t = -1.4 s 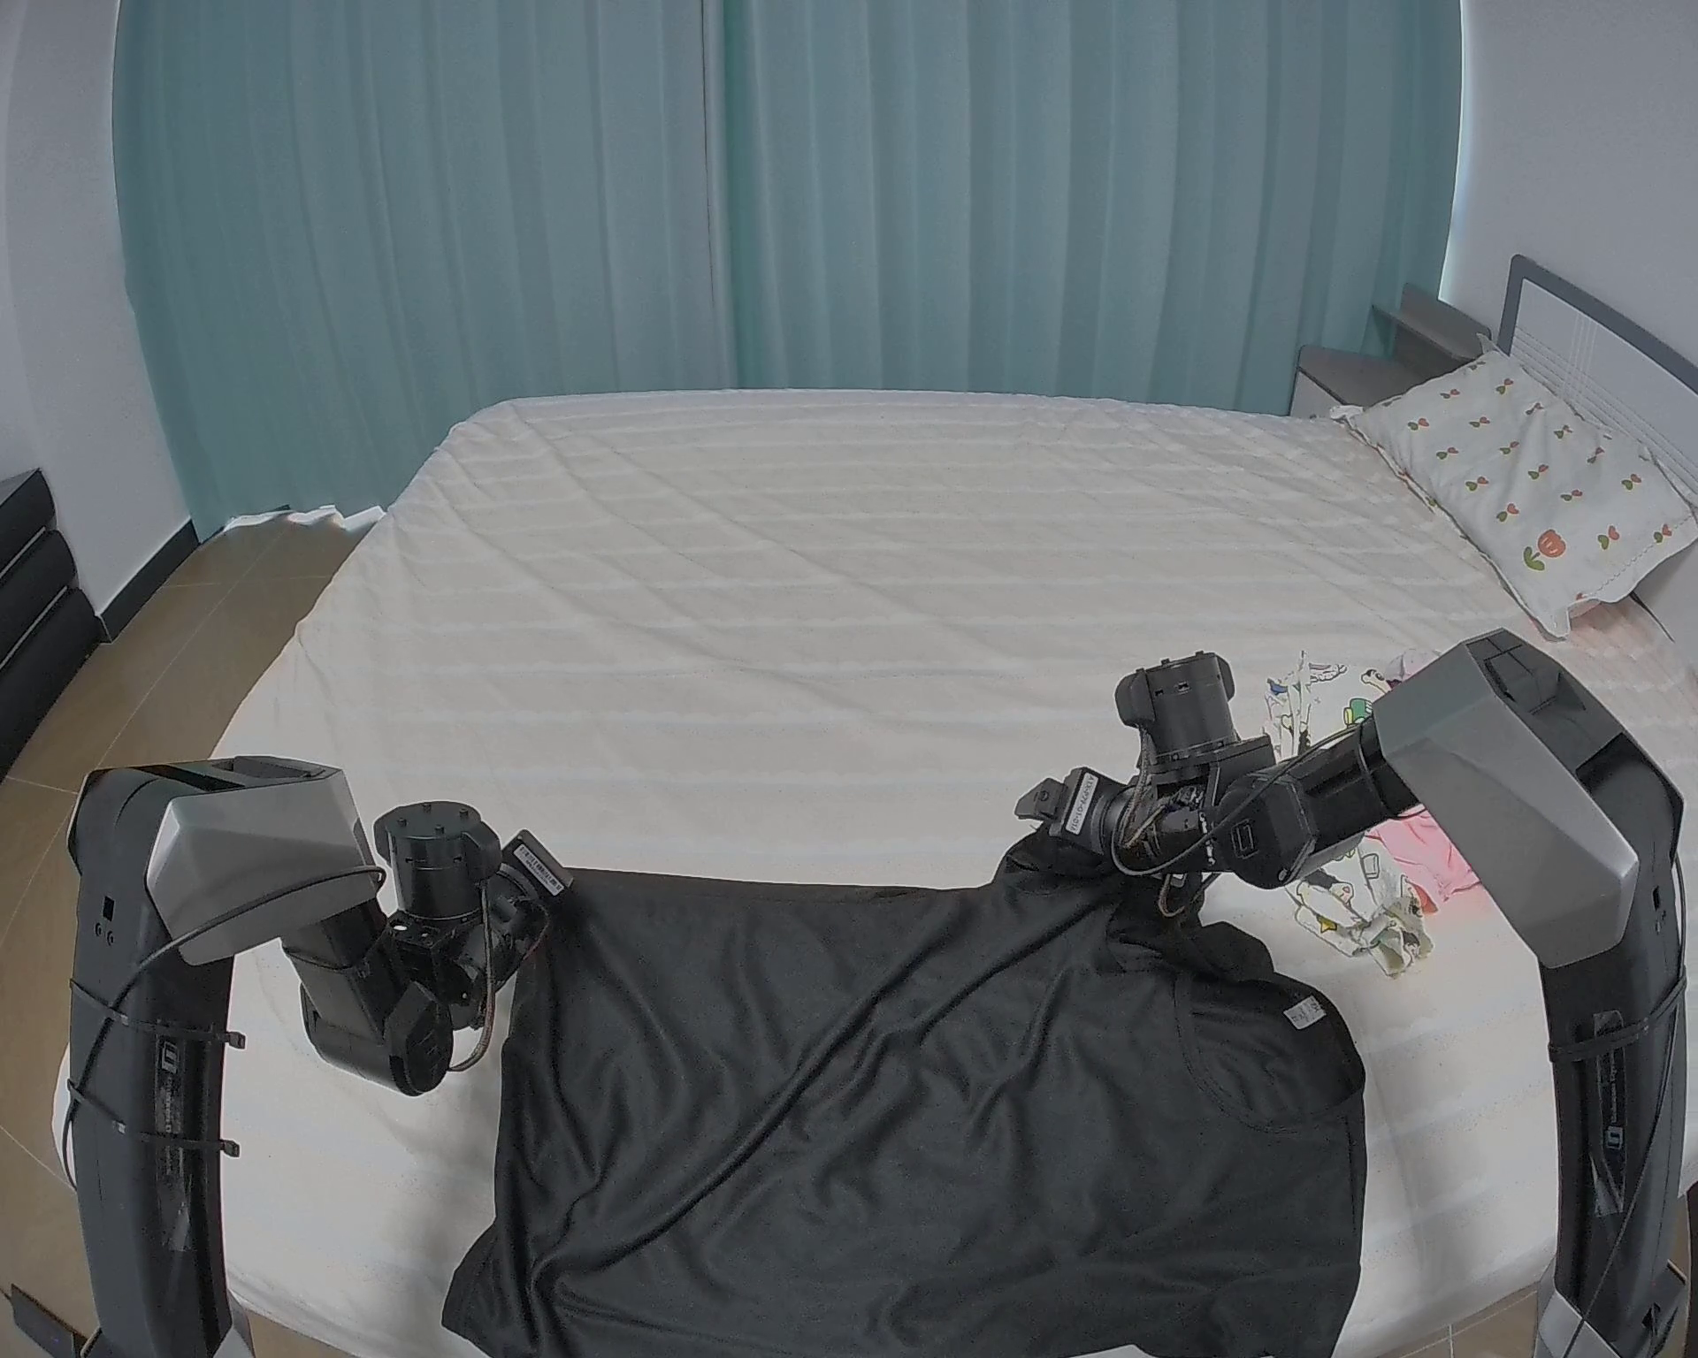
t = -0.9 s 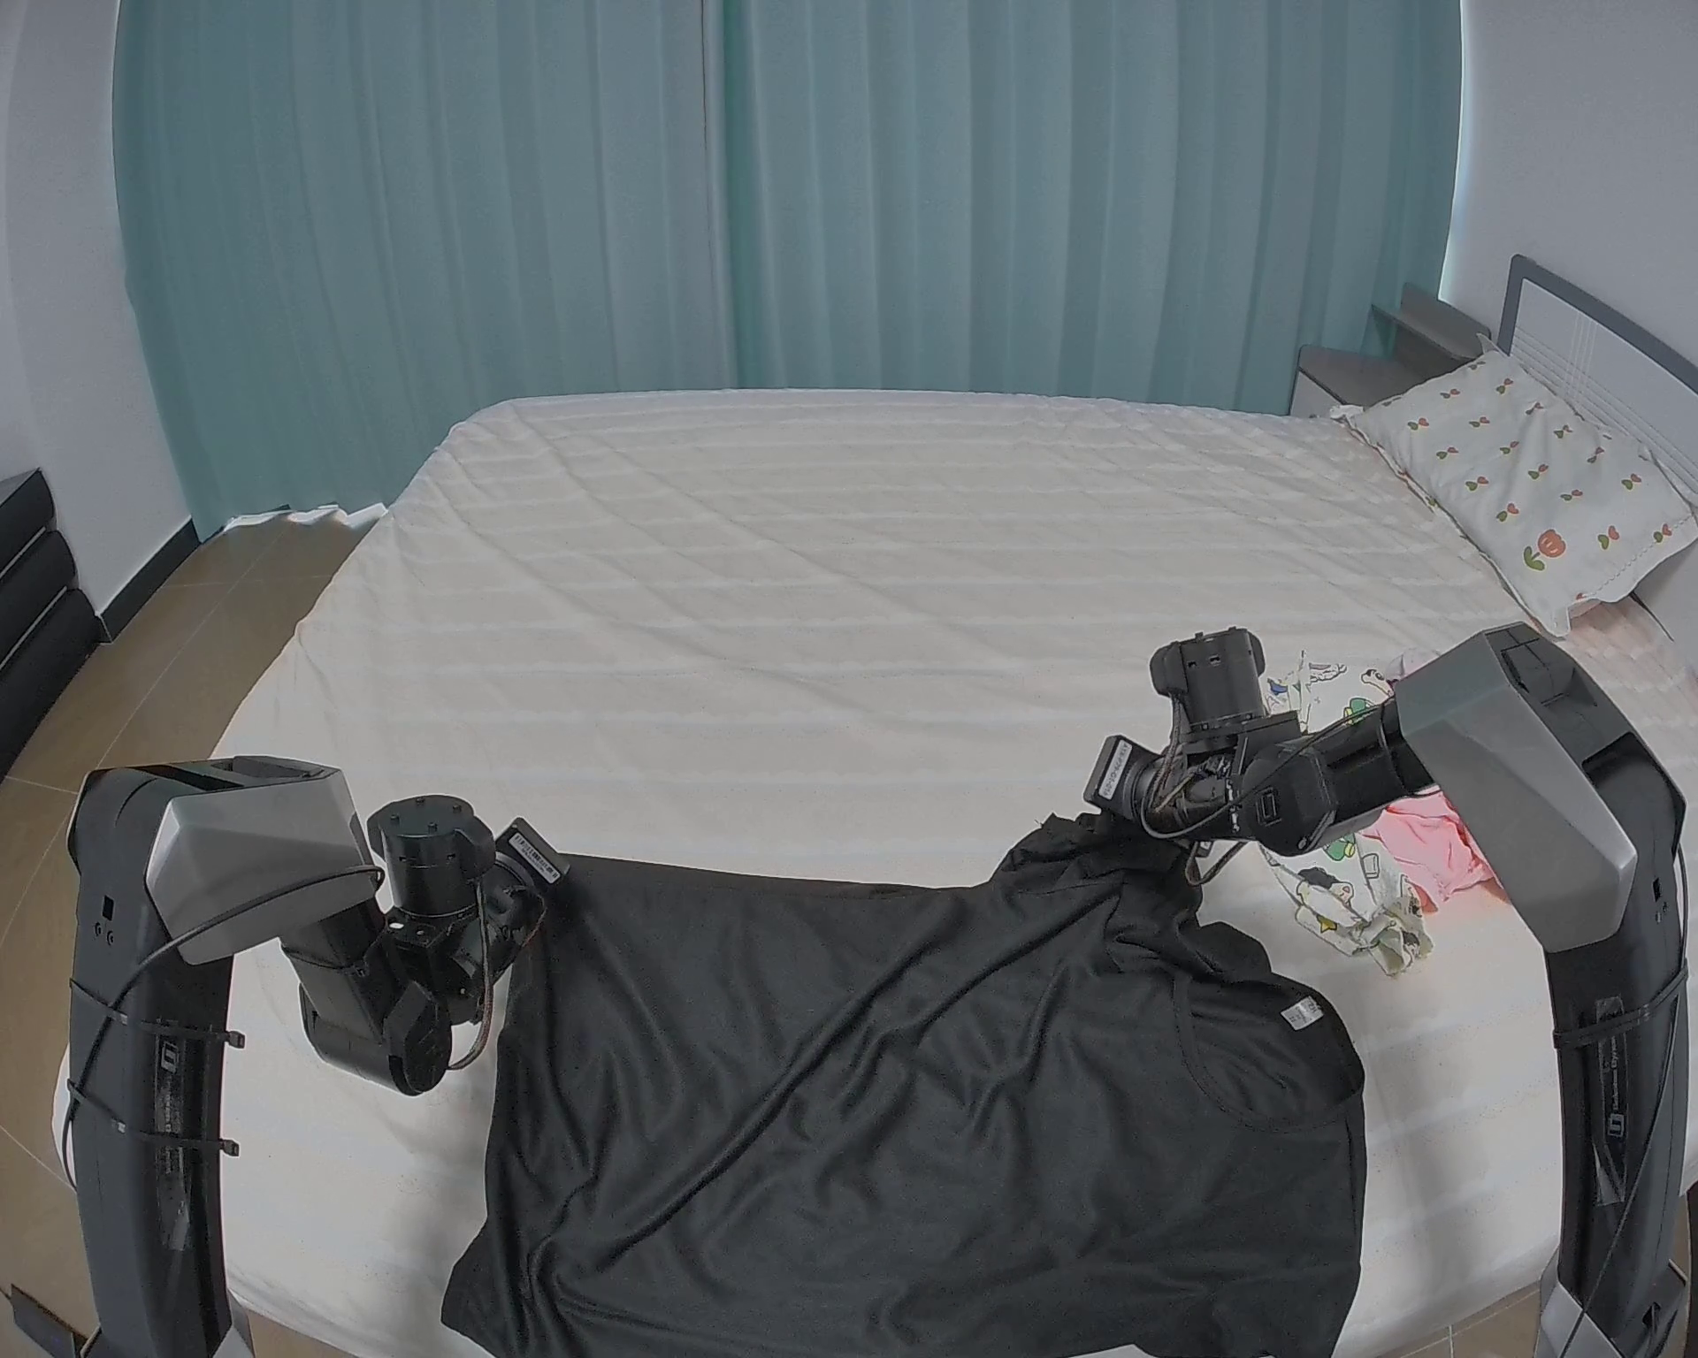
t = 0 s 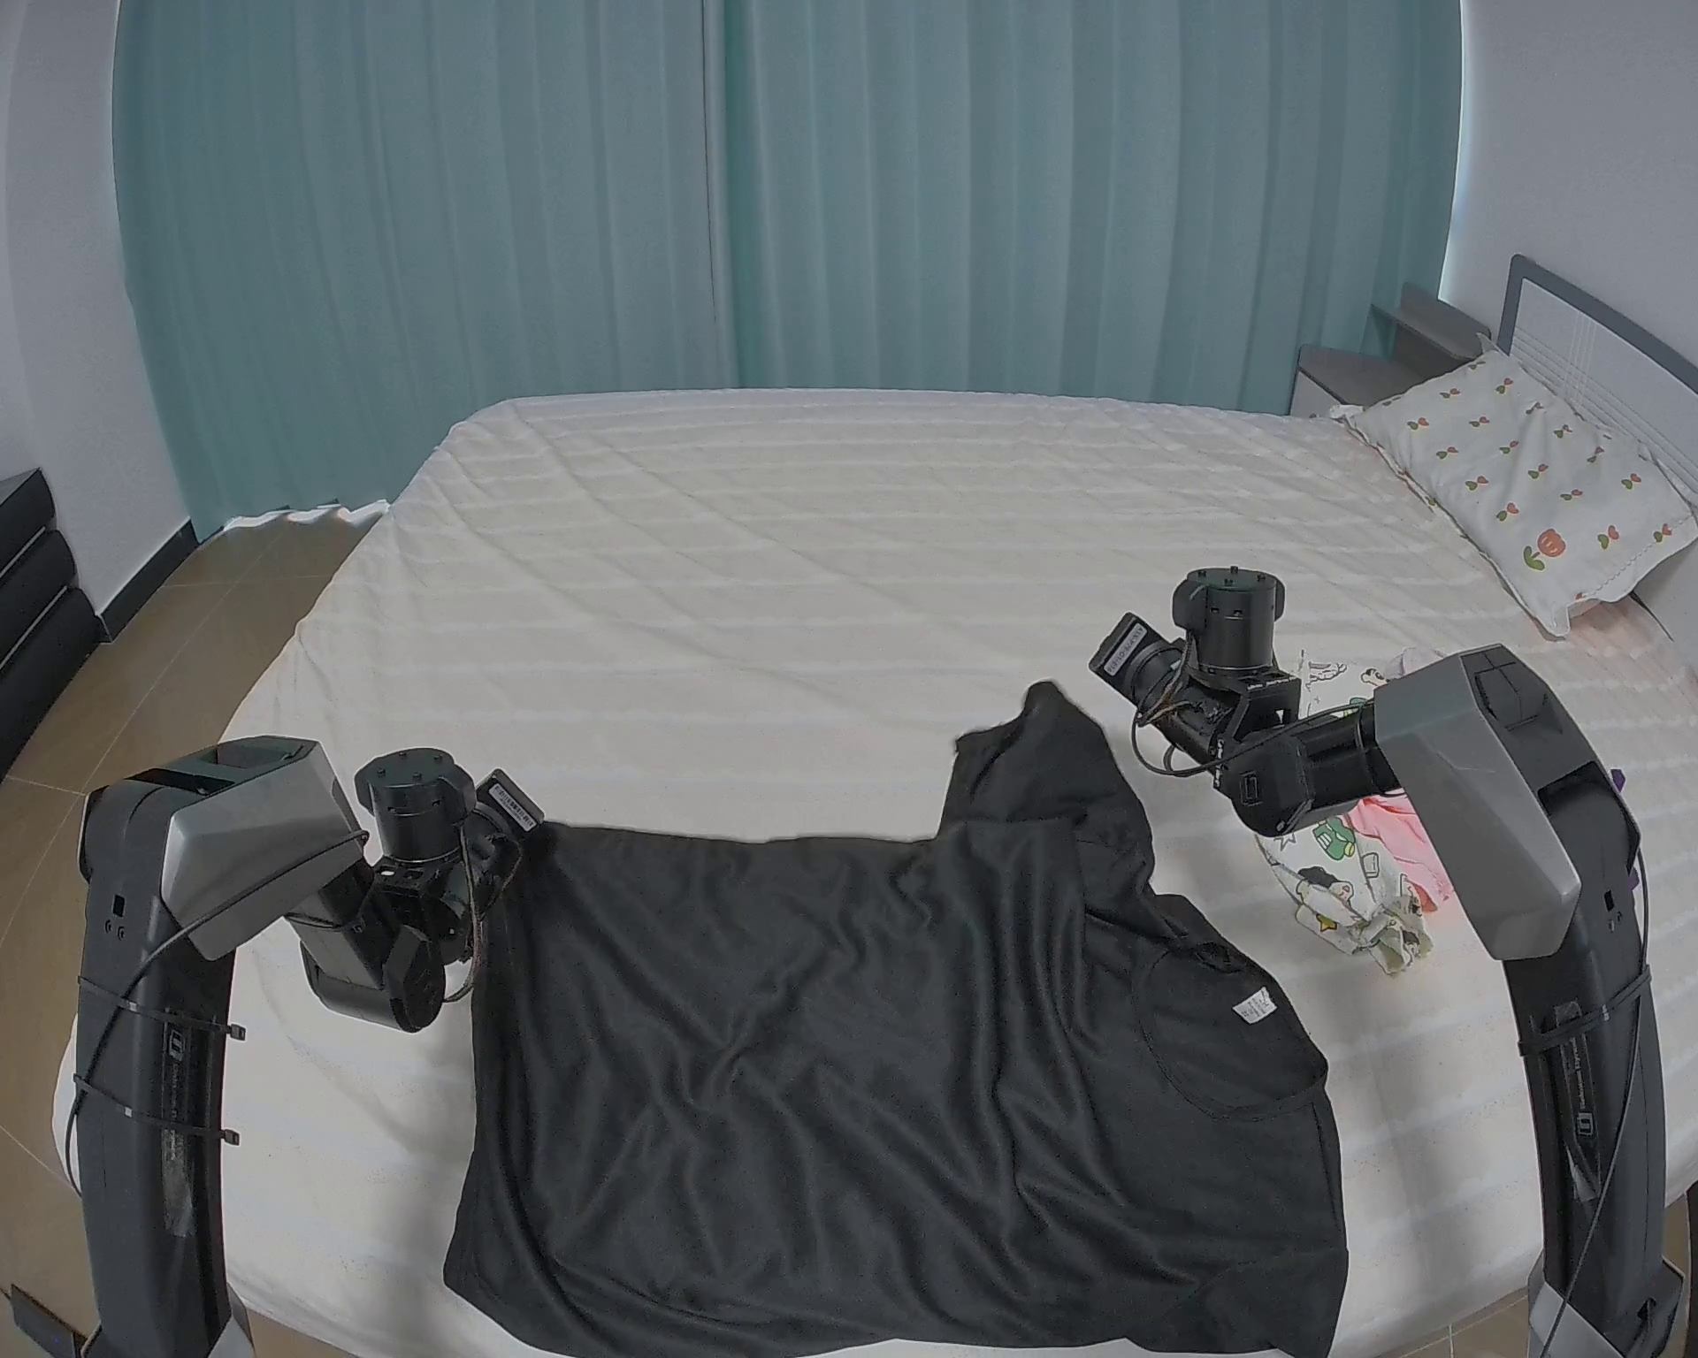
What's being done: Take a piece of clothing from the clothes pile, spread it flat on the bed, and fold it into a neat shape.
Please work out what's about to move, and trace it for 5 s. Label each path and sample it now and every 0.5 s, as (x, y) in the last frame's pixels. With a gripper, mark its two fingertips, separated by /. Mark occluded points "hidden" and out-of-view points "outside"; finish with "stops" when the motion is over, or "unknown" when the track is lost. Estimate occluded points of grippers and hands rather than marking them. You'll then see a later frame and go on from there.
black T-shirt: (899, 1074) (901, 1078) (903, 1082) (905, 1085) (908, 1082) (922, 1068) (929, 1064) (929, 1064) (929, 1049) (929, 1024) (931, 953)
robot's left gripper: (494, 793)/(503, 785) (469, 847)/(543, 786) (468, 859)/(541, 798) (469, 863)/(542, 802) (470, 865)/(544, 804) (473, 865)/(547, 804) (476, 860)/(550, 799) (469, 848)/(542, 786) (479, 863)/(554, 801) (466, 919)/(545, 852) (489, 1077)/(574, 1008)
robot's right gripper: (1112, 644)/(1126, 657) (1102, 751)/(1186, 794) (1182, 859)/(1262, 880) (1102, 827)/(1187, 856) (1131, 826)/(1135, 828) (1191, 776)/(1195, 779) (1213, 775)/(1217, 779) (1193, 741)/(1250, 794) (1178, 703)/(1245, 766) (1227, 826)/(1304, 887) (1282, 960)/(1355, 1028)

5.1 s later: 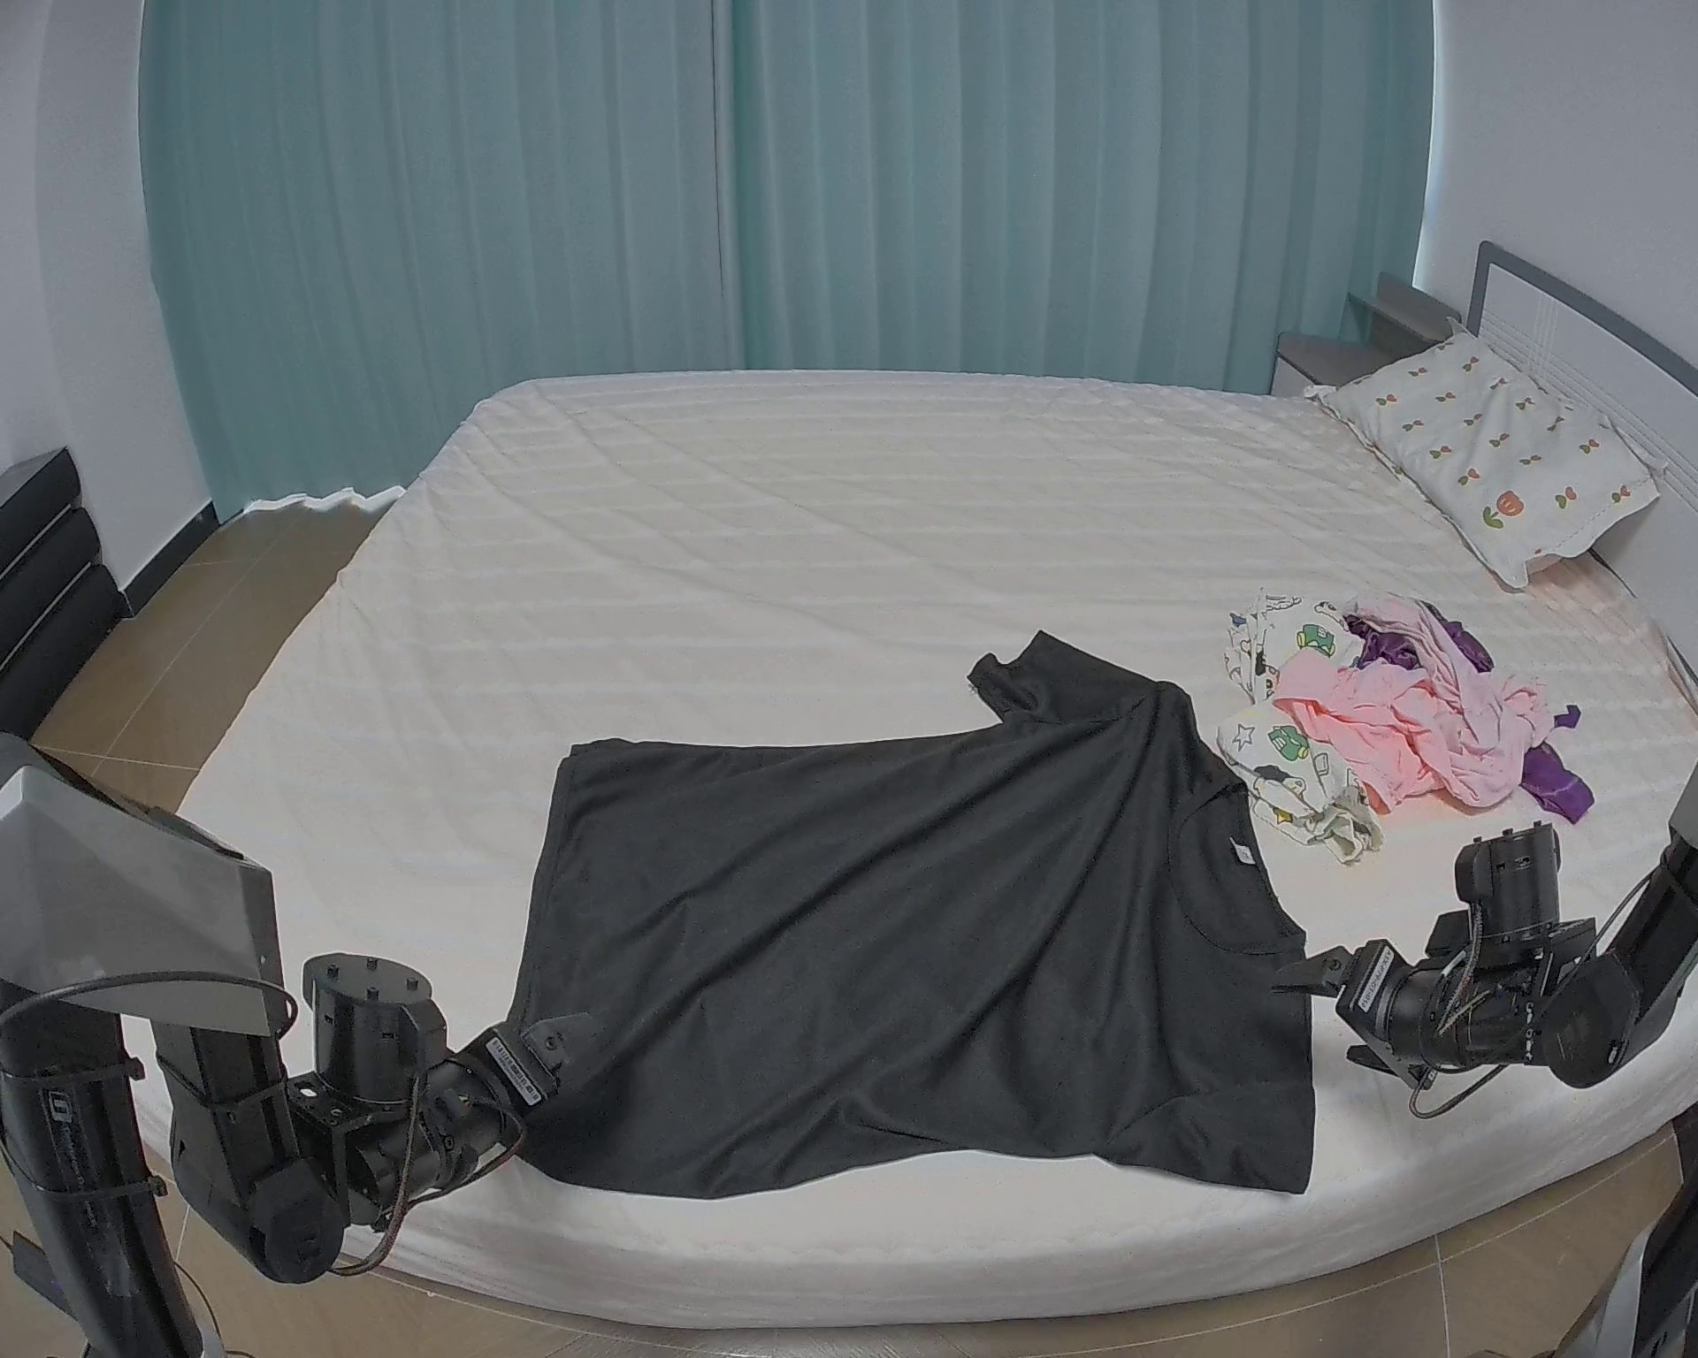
black T-shirt: (931, 936) (929, 930) (928, 924) (926, 918) (924, 915) (924, 907) stops
robot's left gripper: (497, 1089)/(585, 1022) (504, 1132)/(596, 1073) (477, 1148)/(579, 1099) (508, 1108)/(516, 1104) (485, 1078)/(491, 1074) (484, 1064)/(490, 1061) (495, 1036)/(500, 1032) (500, 1052)/(505, 1048) stops
robot's right gripper: (1280, 977)/(1352, 1046) (1256, 1032)/(1332, 1093) (1256, 1060)/(1335, 1116) (1235, 1084)/(1317, 1136) (1238, 1008)/(1310, 1067) (1270, 928)/(1273, 932) (1249, 851)/(1253, 855) (1254, 850)/(1312, 912) (1254, 974)/(1317, 1029) (1207, 1004)/(1280, 1051) (1293, 1082)/(1297, 1084)

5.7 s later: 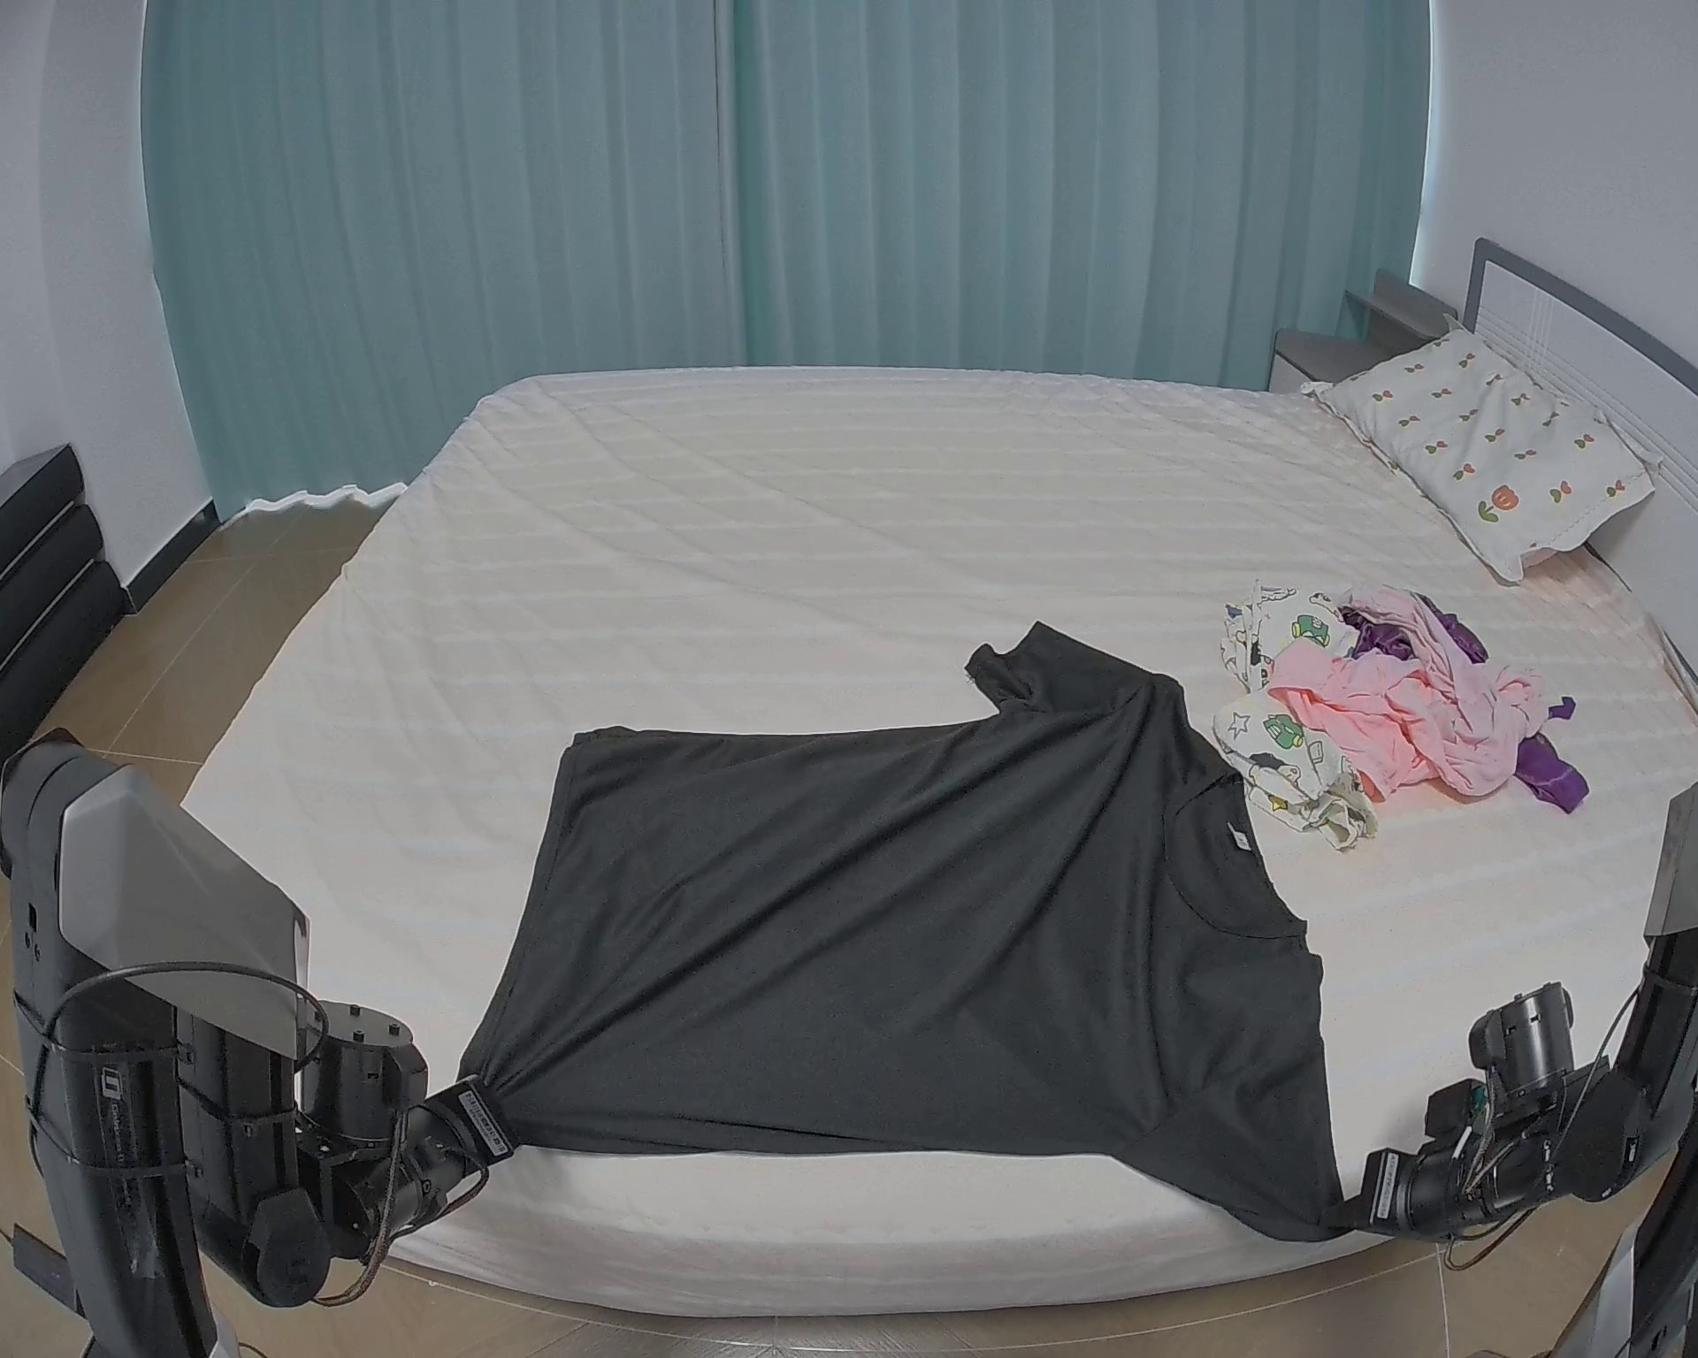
black T-shirt: (934, 931) (937, 936) (937, 941) (937, 939) (934, 975) (932, 1043) (968, 1062) (1006, 1066) stops
robot's left gripper: (483, 1108)/(489, 1105) (478, 1115)/(484, 1113) (453, 1141)/(522, 1116) (419, 1095)/(521, 1052) (400, 1054)/(494, 1001) (413, 1063)/(505, 1009) (416, 1071)/(508, 1017) (458, 975)/(546, 914) (551, 835)/(640, 775) (603, 842)/(695, 804) (633, 820)/(642, 816)
robot's right gripper: (1325, 1216)/(1330, 1217) (1314, 1260)/(1319, 1260) (1270, 1239)/(1359, 1246) (1309, 1051)/(1385, 1096) (1284, 964)/(1352, 1027) (1272, 989)/(1341, 1049) (1266, 998)/(1337, 1058) (1257, 1006)/(1329, 1064) (1251, 1019)/(1324, 1075) (1248, 1028)/(1321, 1082) (1247, 1032)/(1317, 1089)

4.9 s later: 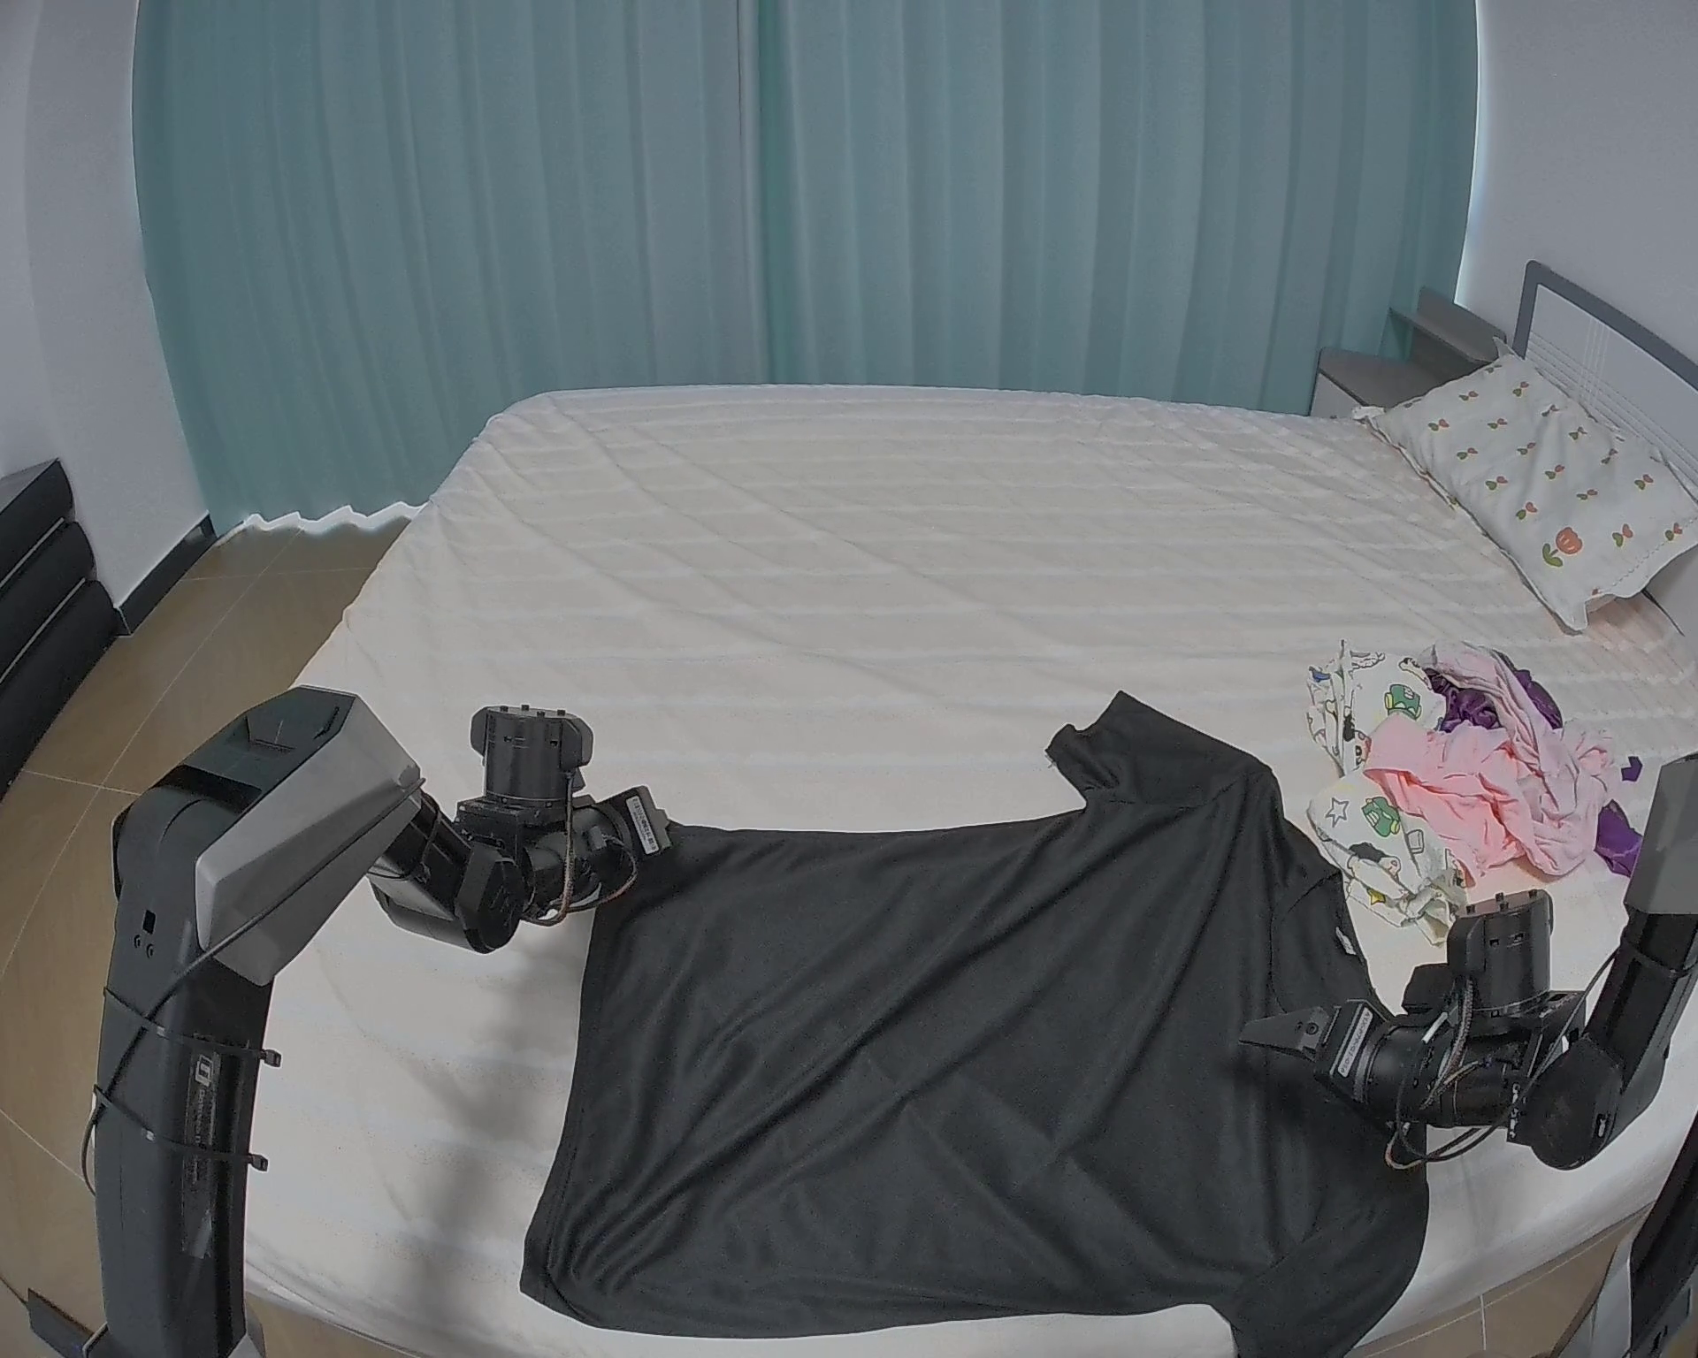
black T-shirt: (1006, 1066) (992, 1056) (984, 1048) (978, 1048) (976, 1049) (976, 1050) (976, 1007) (976, 973) stops
robot's left gripper: (631, 833)/(664, 820) (606, 788)/(613, 785) (586, 761)/(592, 758) (571, 763)/(577, 760) (552, 776)/(577, 763) (497, 835)/(585, 789) (484, 1006)/(579, 952) (543, 1169)/(634, 1096) (559, 1167)/(619, 1117) (561, 1164)/(566, 1160) (536, 1193)/(541, 1191)
robot's right gripper: (1247, 1032)/(1318, 1088) (1248, 1029)/(1318, 1087) (1248, 1029)/(1318, 1086) (1248, 1028)/(1318, 1086) (1249, 1026)/(1318, 1084) (1255, 1024)/(1325, 1082) (1262, 1022)/(1330, 1080) (1265, 1021)/(1333, 1080) (1265, 1018)/(1333, 1077) (1275, 1039)/(1348, 1088) (1319, 1060)/(1397, 1096)

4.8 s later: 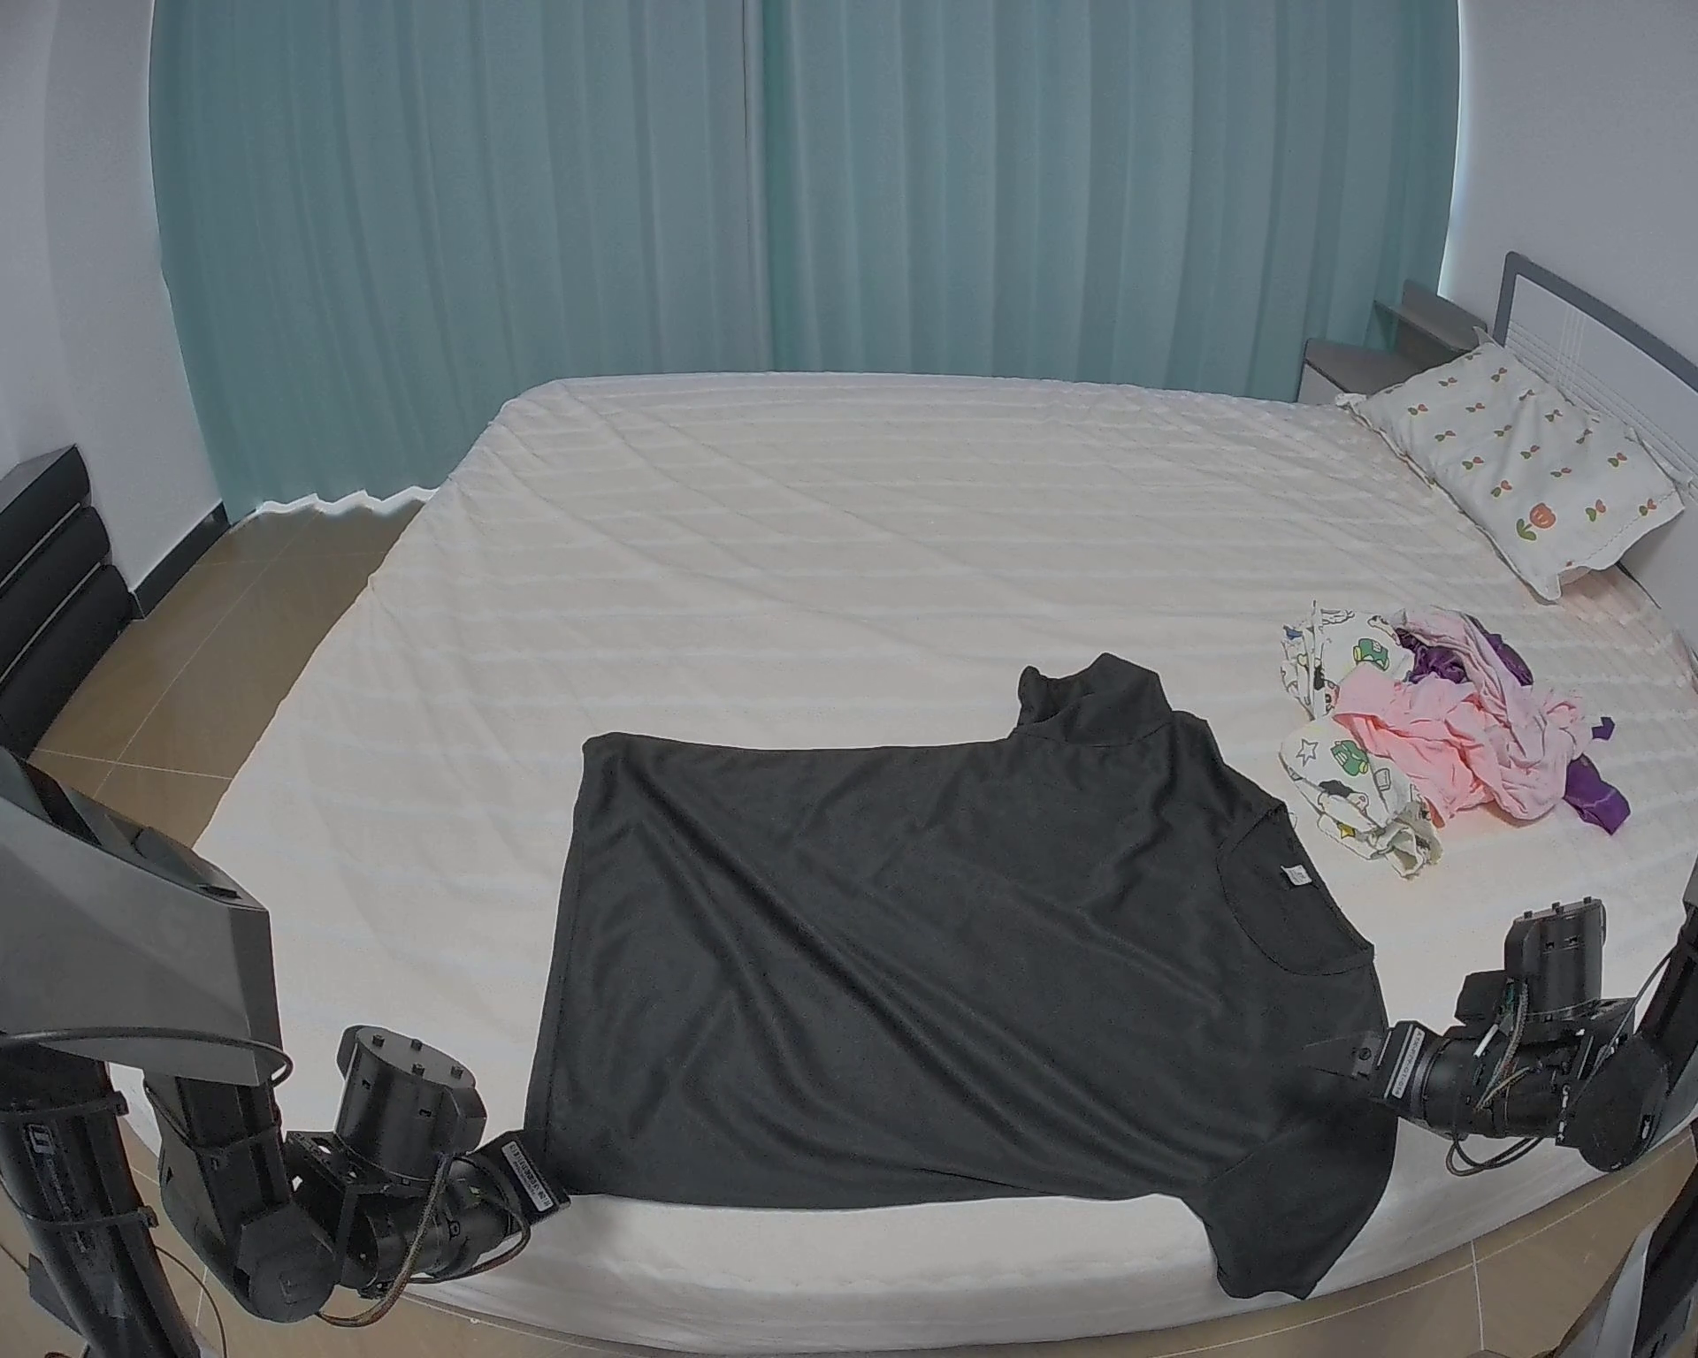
robot's right gripper: (1306, 1054)/(1383, 1094) (1303, 1060)/(1373, 1097) (1308, 1027)/(1373, 1071) (1343, 1008)/(1405, 1054) (1344, 1004)/(1354, 1011) (1341, 920)/(1345, 923) (1339, 919)/(1391, 981) (1334, 1098)/(1401, 1130) (1300, 1146)/(1371, 1175) (1324, 1165)/(1335, 1170) (1345, 1189)/(1348, 1191)

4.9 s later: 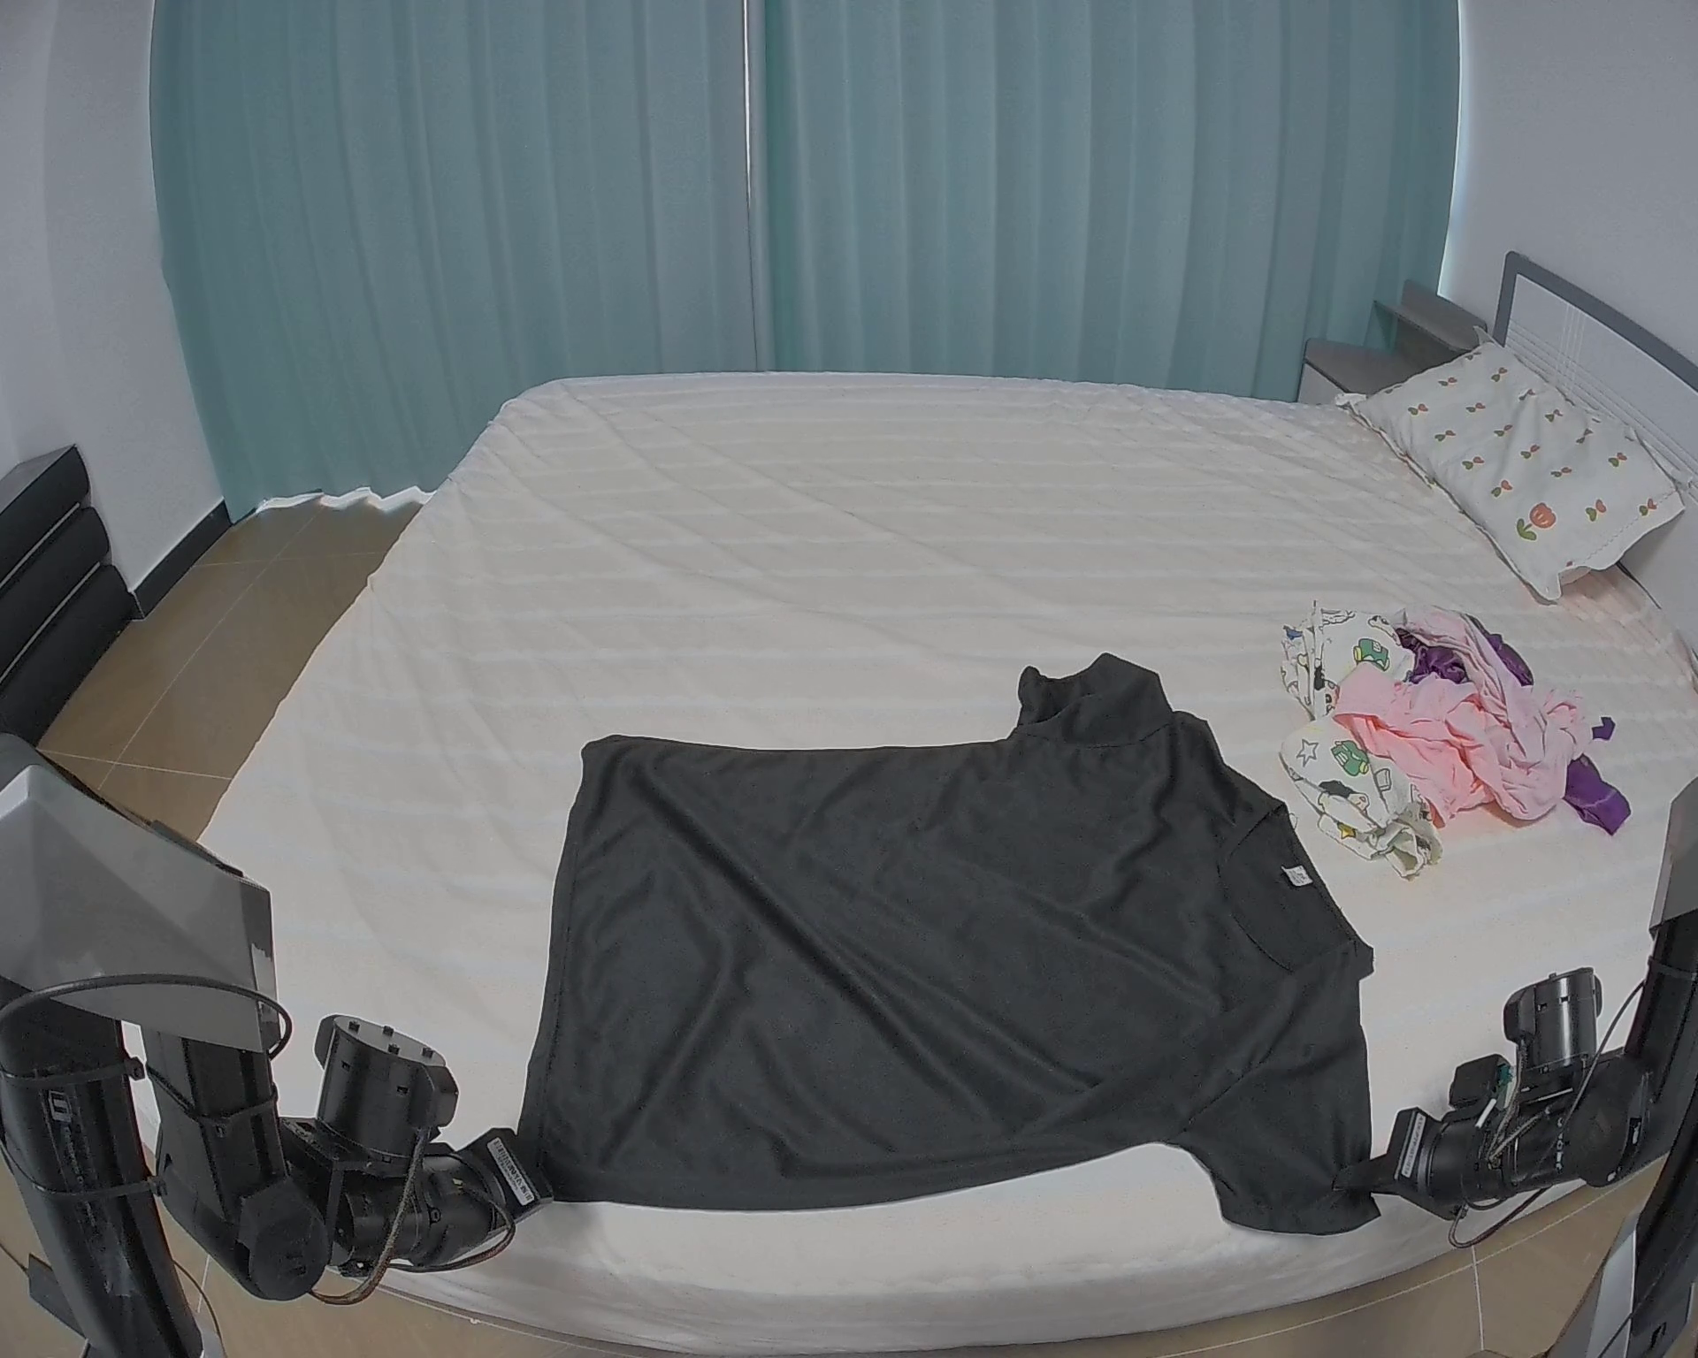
black T-shirt: (958, 960) (959, 971) (960, 982) (956, 996) (948, 1015) (945, 1007) (946, 980) (947, 952) (952, 946) stops
robot's left gripper: (542, 1190)/(547, 1187) (526, 1168)/(532, 1165) (519, 1178)/(524, 1175) (487, 1218)/(493, 1217) (481, 1262)/(487, 1262) (469, 1284)/(477, 1284) (482, 1166)/(489, 1164) (467, 1083)/(473, 1080) (482, 1039)/(488, 1035) (492, 1005)/(498, 1001) (513, 973)/(518, 969)
robot's right gripper: (1339, 1180)/(1343, 1182) (1374, 1220)/(1379, 1221) (1402, 1237)/(1406, 1238) (1405, 1235)/(1409, 1236) (1410, 1245)/(1414, 1245) (1412, 1252)/(1417, 1252) (1428, 1136)/(1431, 1137) (1421, 1022)/(1425, 1023) (1407, 971)/(1411, 973) (1383, 944)/(1388, 946) (1354, 917)/(1358, 919)

